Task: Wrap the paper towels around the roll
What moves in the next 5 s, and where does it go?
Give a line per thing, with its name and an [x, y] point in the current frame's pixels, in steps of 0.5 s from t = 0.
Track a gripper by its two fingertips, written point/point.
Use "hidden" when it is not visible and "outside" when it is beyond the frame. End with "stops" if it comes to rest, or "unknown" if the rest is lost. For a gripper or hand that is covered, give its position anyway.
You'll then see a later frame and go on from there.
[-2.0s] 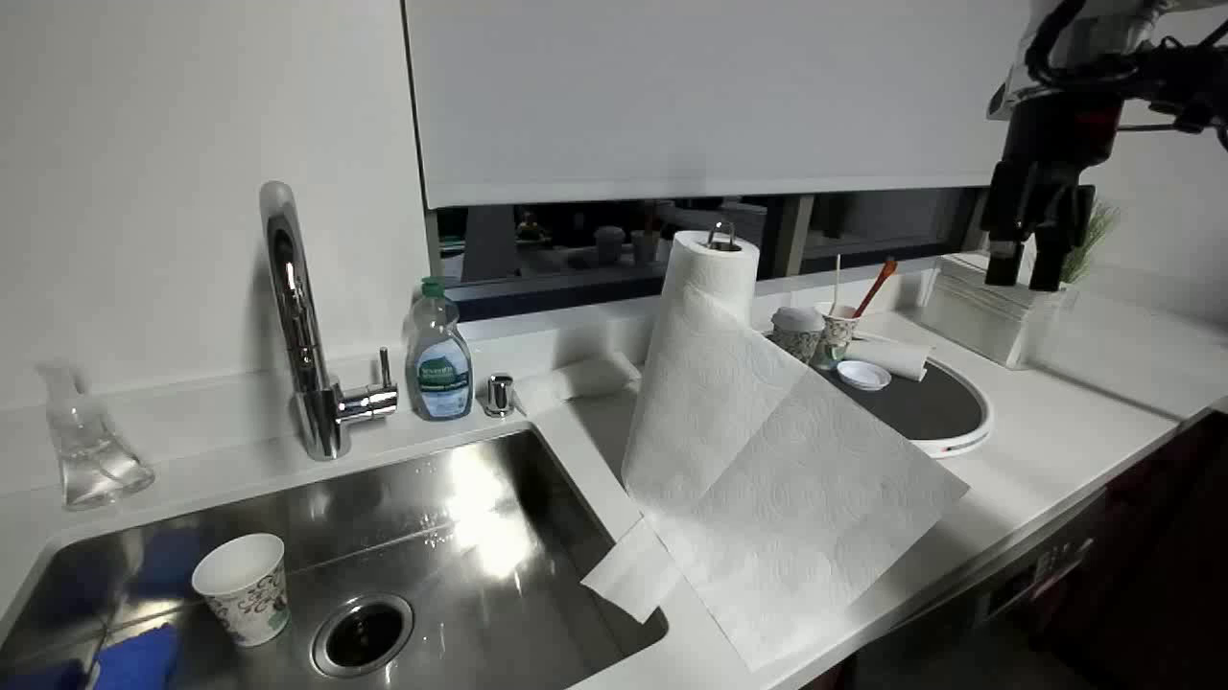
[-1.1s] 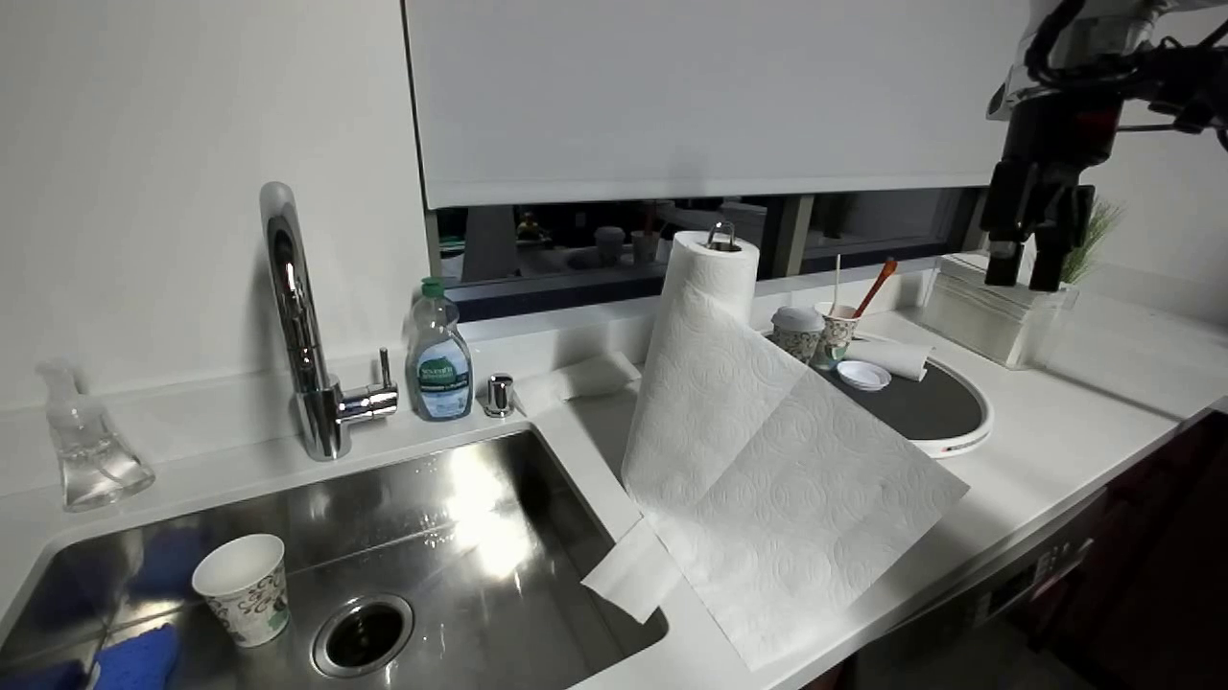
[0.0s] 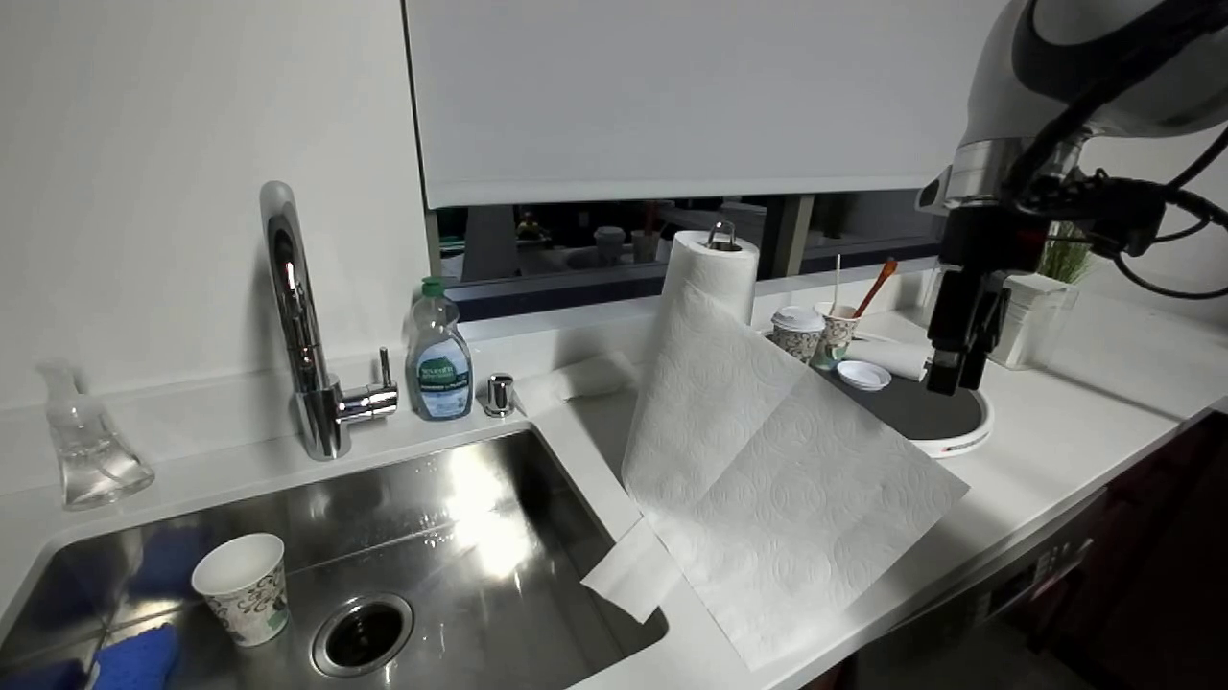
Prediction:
white paper towel roll: [760, 456] [760, 456] [760, 456] [760, 455] [766, 440] [780, 405] [794, 370] [764, 352] [734, 345] stops
gripper: [963, 388]/[942, 394] [947, 419]/[928, 431] [929, 468]/[923, 485] [916, 476]/[915, 483] [919, 476]/[919, 476] [966, 358]/[966, 358] [994, 305]/[994, 305] [932, 239]/[932, 239] [868, 232]/[868, 232] [798, 232]/[798, 232] [760, 239]/[760, 240]

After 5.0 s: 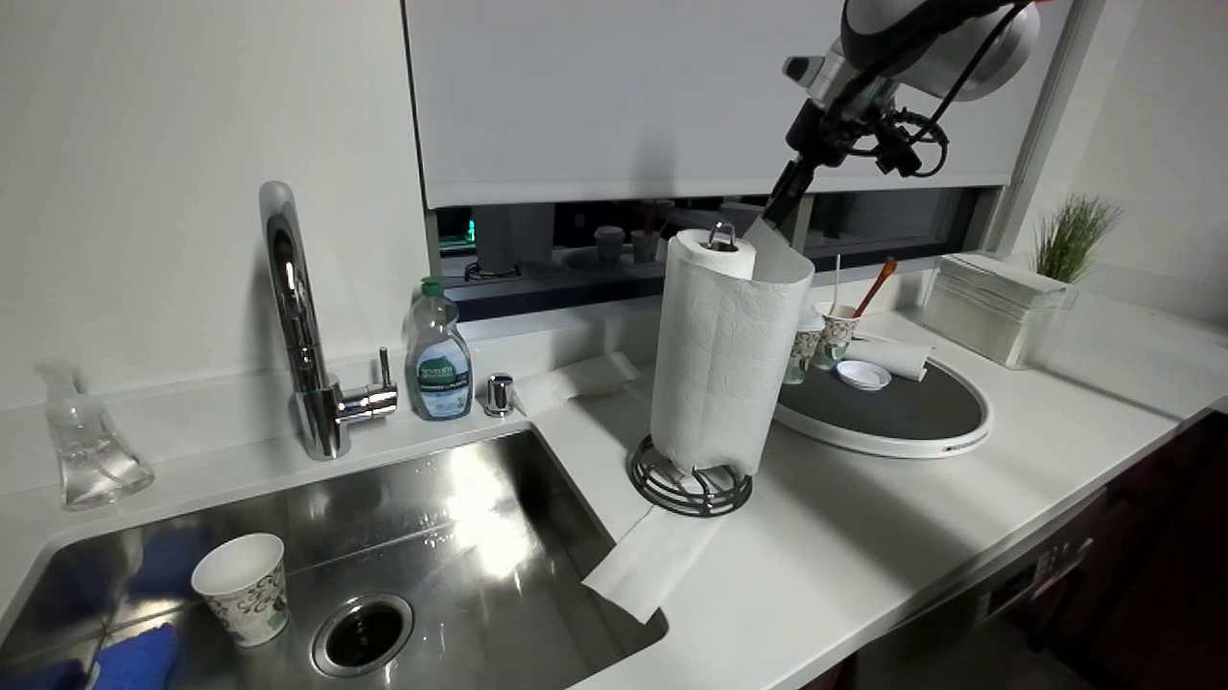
white paper towel roll: [725, 347] [718, 343] [706, 342] [694, 341] [683, 340] [672, 337] [668, 333] [673, 335] [683, 340] [692, 345] [690, 350]
gripper: [760, 239]/[760, 240] [735, 227]/[734, 227] [693, 228]/[693, 228] [675, 231]/[675, 231] [644, 230]/[644, 230] [613, 239]/[613, 239] [619, 224]/[619, 224] [650, 242]/[651, 243] [651, 262]/[652, 262] [637, 222]/[672, 228] [643, 100]/[702, 115]

